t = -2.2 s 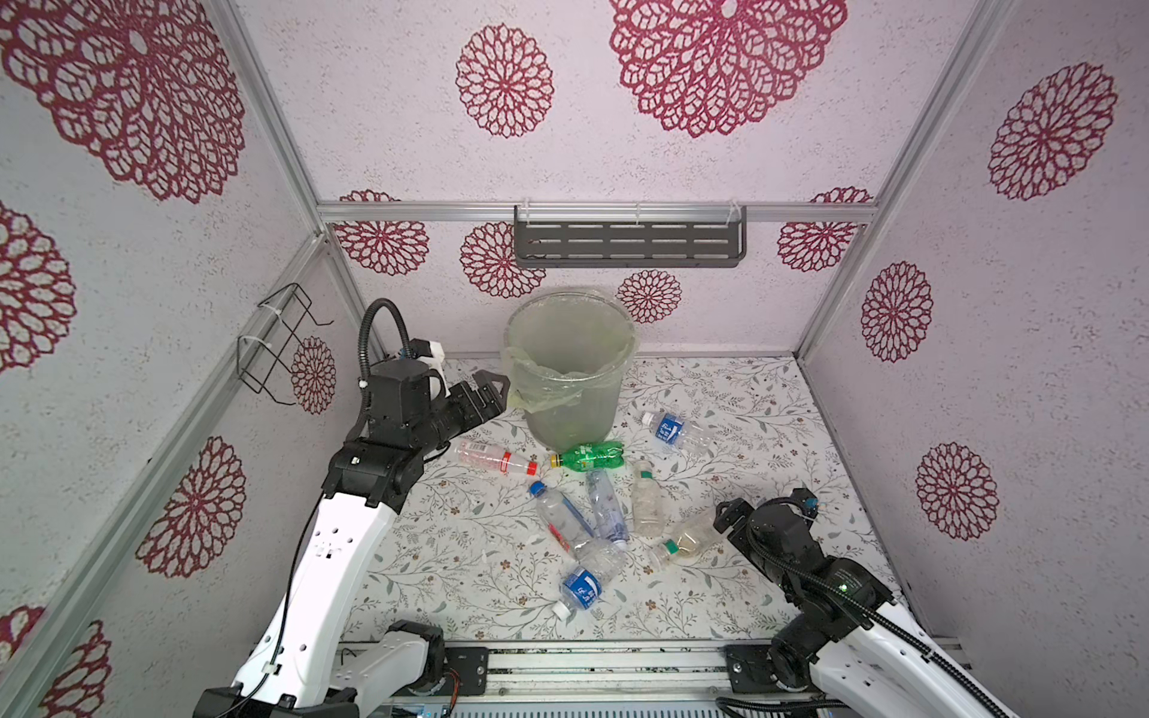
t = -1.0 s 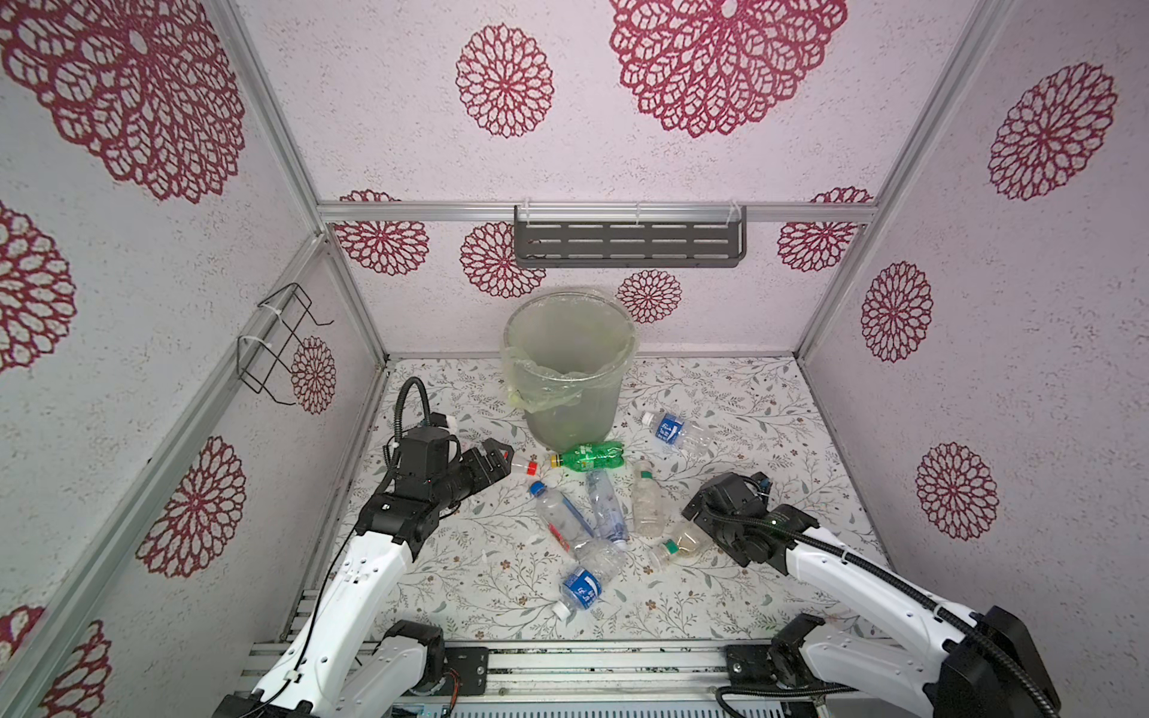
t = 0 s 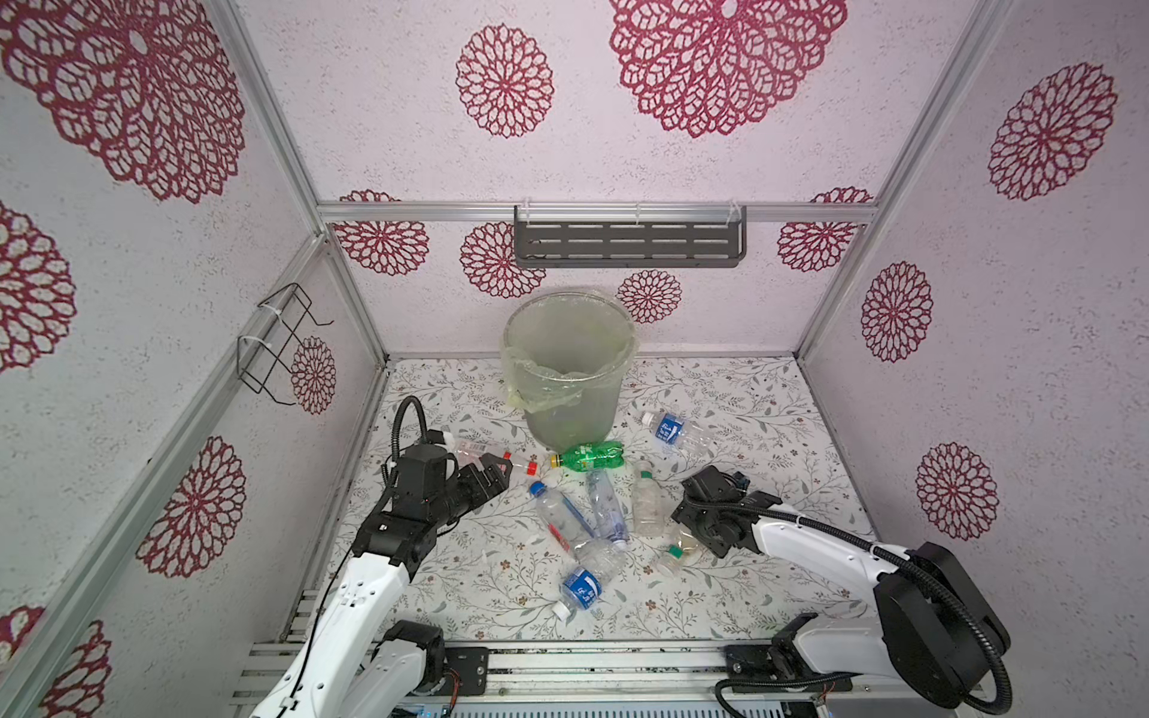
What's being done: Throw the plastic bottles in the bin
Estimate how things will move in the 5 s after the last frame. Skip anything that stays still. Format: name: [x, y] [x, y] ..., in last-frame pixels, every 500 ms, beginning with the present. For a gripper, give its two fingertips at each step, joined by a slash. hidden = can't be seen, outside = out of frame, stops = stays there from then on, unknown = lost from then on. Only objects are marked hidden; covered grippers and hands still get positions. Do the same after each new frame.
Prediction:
clear bottle with green label: [691, 537] [693, 535] [690, 515] [685, 491] [678, 465] [668, 429] [665, 410] [665, 402] [630, 373] [562, 346] [561, 359]
robot's right gripper: [681, 513]/[709, 538] [684, 511]/[706, 531] [685, 497]/[706, 515] [686, 461]/[705, 478] [686, 430]/[705, 446] [671, 393]/[690, 408] [662, 363]/[683, 377] [678, 373]/[698, 387] [635, 329]/[655, 342] [588, 302]/[626, 322] [602, 313]/[640, 329]

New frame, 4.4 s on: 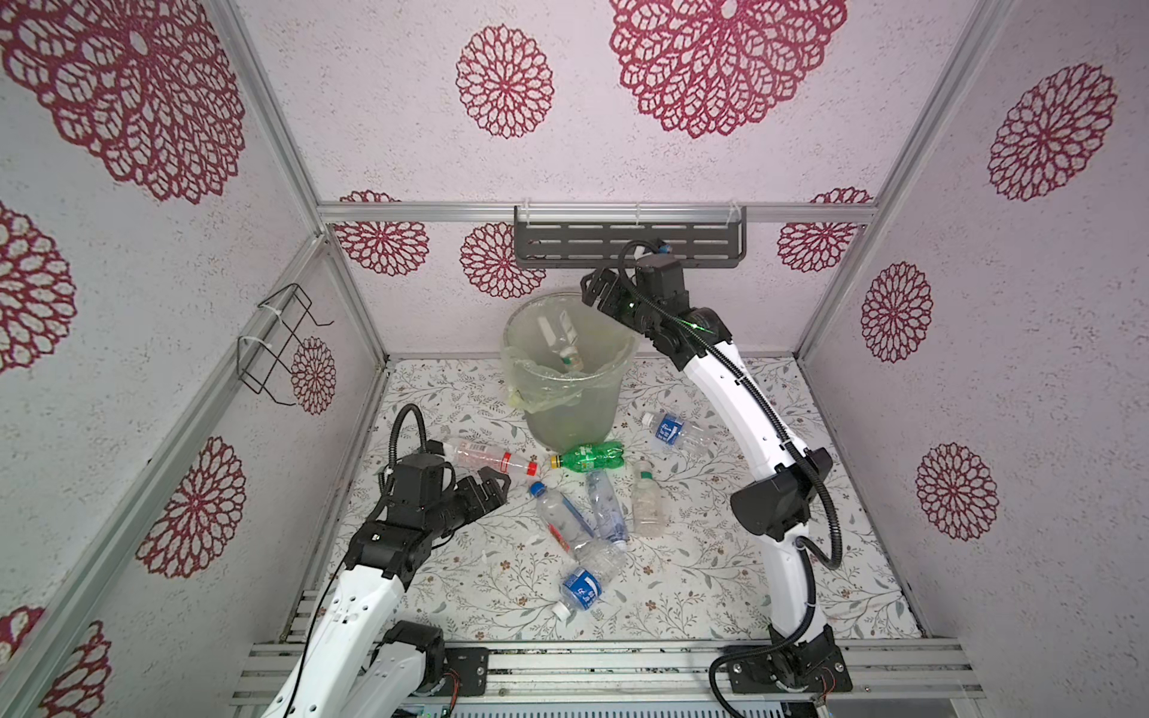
robot's left gripper: [473, 501]/[510, 480] [472, 502]/[509, 481] [482, 507]/[518, 486] [506, 509]/[543, 493] [528, 514]/[568, 503] [533, 509]/[575, 493] [538, 519]/[578, 500] [540, 519]/[580, 498] [541, 528]/[576, 509] [544, 526]/[572, 511] [540, 519]/[566, 504]
robot's right gripper: [583, 277]/[620, 299] [601, 301]/[640, 319] [612, 364]/[652, 377] [628, 405]/[668, 418] [641, 427]/[680, 442] [652, 446]/[691, 464] [659, 452]/[696, 472] [663, 457]/[700, 478] stops

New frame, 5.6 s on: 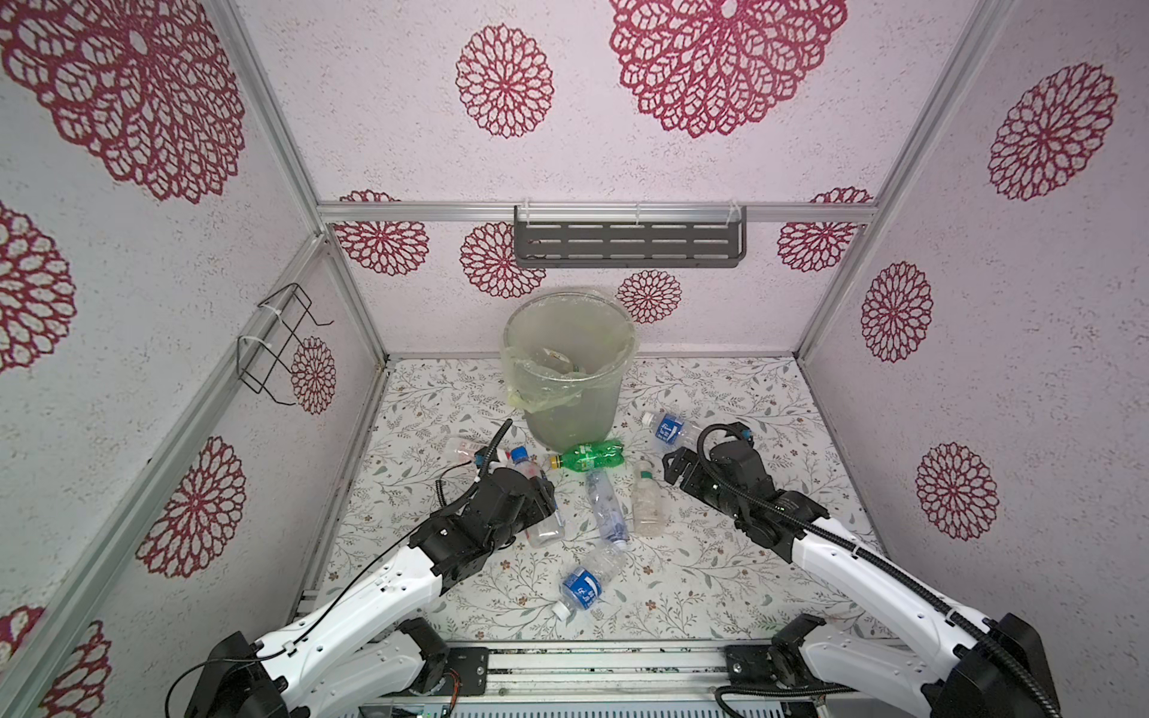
clear bottle with blue cap: [535, 495] [513, 494] [485, 470] [464, 433] [456, 409] [505, 327] [573, 354] [566, 370] stops
robot's left gripper: [526, 500]/[552, 486] [503, 492]/[532, 477] [476, 475]/[505, 458] [457, 440]/[487, 423] [448, 411]/[480, 394] [490, 335]/[523, 318] [519, 304]/[564, 281] [488, 349]/[534, 330] [486, 392]/[532, 378] [488, 426]/[532, 413] [489, 447]/[531, 433]
robot's right gripper: [665, 458]/[702, 480] [663, 461]/[701, 483] [662, 465]/[700, 486] [662, 465]/[700, 486] [661, 464]/[699, 485] [662, 463]/[700, 485] [664, 464]/[702, 487] [668, 463]/[707, 487] [668, 468]/[706, 493] [656, 480]/[698, 498] [644, 487]/[687, 502]

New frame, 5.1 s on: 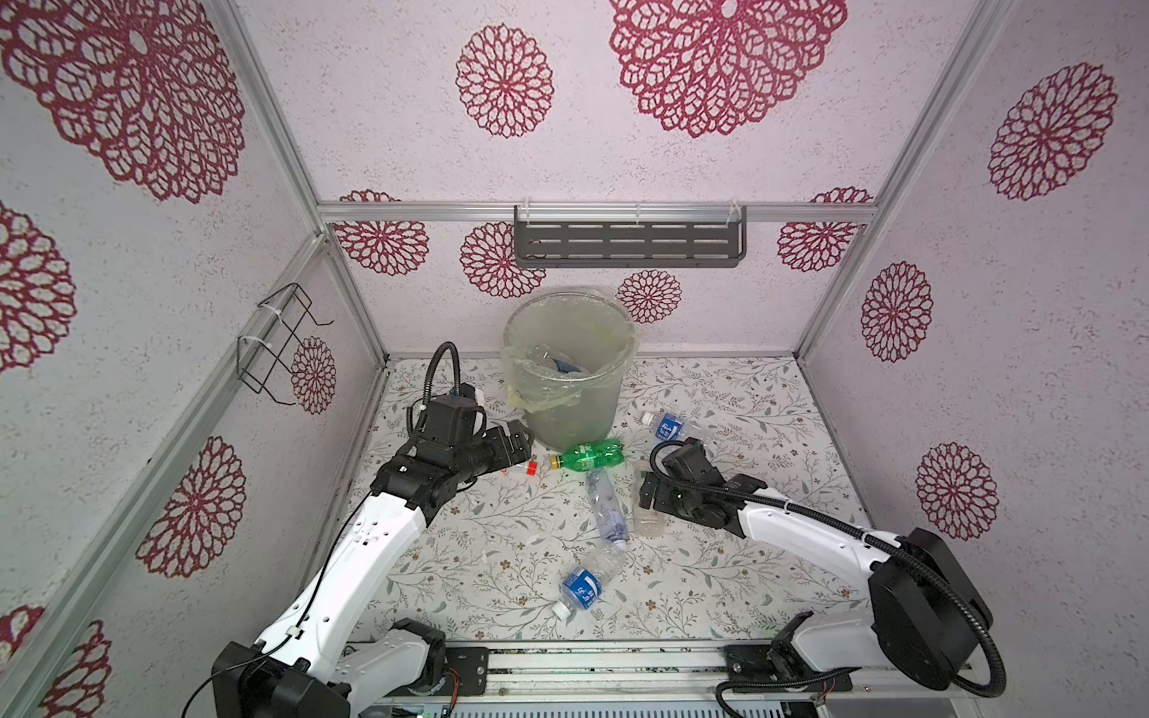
clear bottle with green cap: [648, 504] [648, 504] [651, 504] [655, 503] [657, 501] [657, 483] [652, 433] [649, 380] hidden hidden hidden
robot's left gripper: [491, 449]/[532, 435] [493, 457]/[533, 442] [495, 461]/[534, 445] [496, 471]/[534, 454] [496, 473]/[534, 456] [495, 474]/[533, 458] stops
robot's right gripper: [641, 491]/[684, 505] [632, 491]/[674, 502] [633, 492]/[671, 503] [637, 496]/[662, 504] [641, 492]/[664, 501] [644, 469]/[665, 479] [648, 424]/[667, 436] [634, 368]/[654, 380] [649, 372]/[669, 385] [575, 273]/[617, 296] [602, 345]/[645, 361]

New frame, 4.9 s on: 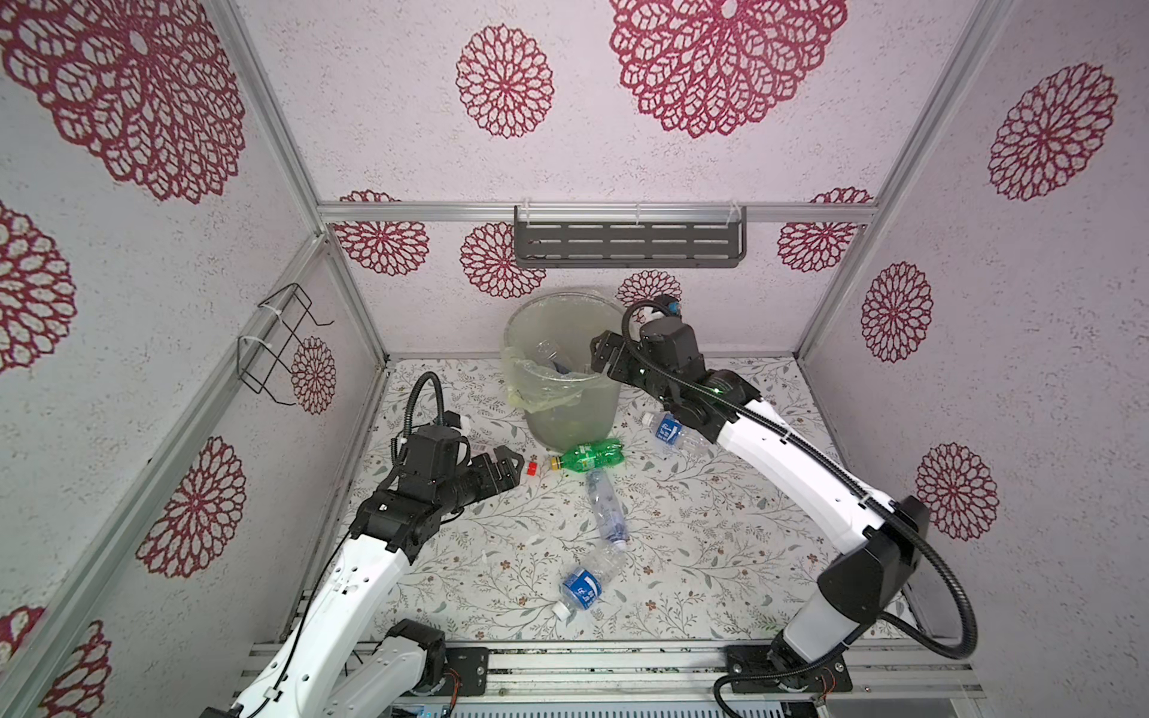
blue-label bottle with white cap: [587, 582] [587, 582] [587, 582] [587, 582] [587, 582] [587, 582] [588, 583] [593, 589] [600, 594] [601, 585] [601, 558]
robot's left gripper: [482, 476]/[523, 460] [495, 480]/[533, 464] [515, 502]/[553, 490] [540, 524]/[582, 521] [557, 541]/[603, 547] [574, 563]/[620, 580] [574, 570]/[620, 590] [580, 576]/[617, 592] [588, 581]/[616, 595] [596, 572]/[623, 584] [594, 543]/[620, 550]
robot's right gripper: [594, 341]/[637, 357] [617, 393]/[659, 405] [634, 438]/[675, 452] [650, 456]/[689, 474] [656, 459]/[693, 478] [673, 466]/[708, 487] [678, 464]/[714, 487] [678, 468]/[714, 491] [681, 474]/[715, 497] [686, 479]/[719, 503] [683, 488]/[717, 512]

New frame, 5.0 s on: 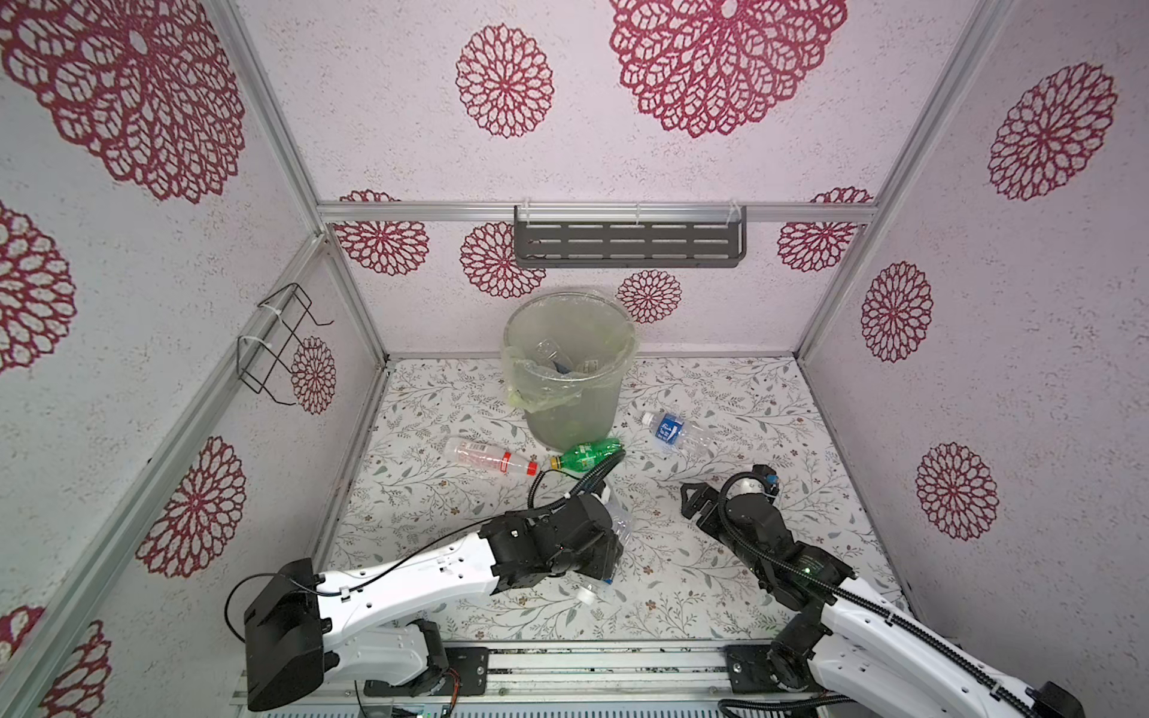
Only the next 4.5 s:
blue-label bottle with white cap: [601, 558] [595, 524] [583, 497] [571, 461] [533, 415] [505, 382] [554, 364] hidden hidden hidden
robot's left gripper: [594, 543]/[620, 550] [585, 510]/[611, 514] [572, 489]/[598, 491] [556, 455]/[583, 454] [515, 410]/[544, 406] [475, 392]/[505, 383] [516, 303]/[561, 286] [480, 322]/[527, 306] [465, 391]/[510, 373] [458, 434]/[499, 413]
robot's right gripper: [683, 488]/[717, 512] [672, 491]/[707, 514] [660, 491]/[697, 511] [640, 487]/[677, 505] [634, 488]/[671, 507] [634, 488]/[671, 507] [638, 483]/[674, 502] [649, 485]/[686, 504] [639, 485]/[677, 499] [602, 490]/[645, 493]

